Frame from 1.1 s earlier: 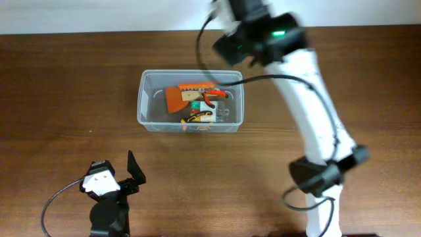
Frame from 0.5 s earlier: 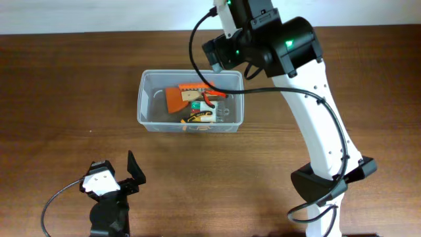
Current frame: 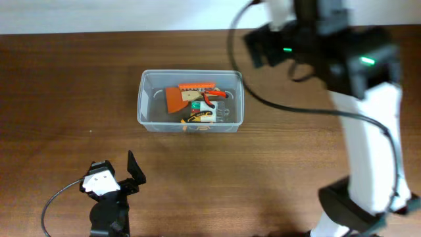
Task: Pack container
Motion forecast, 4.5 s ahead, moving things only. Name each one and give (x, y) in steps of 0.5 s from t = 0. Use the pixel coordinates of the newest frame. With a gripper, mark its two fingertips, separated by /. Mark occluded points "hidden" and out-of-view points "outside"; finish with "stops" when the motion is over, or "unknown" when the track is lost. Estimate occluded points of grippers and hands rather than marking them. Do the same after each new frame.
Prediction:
robot's right gripper: (245, 39)/(284, 17) (344, 64)/(408, 44) (316, 154)/(361, 148) (286, 163)/(319, 156) stops

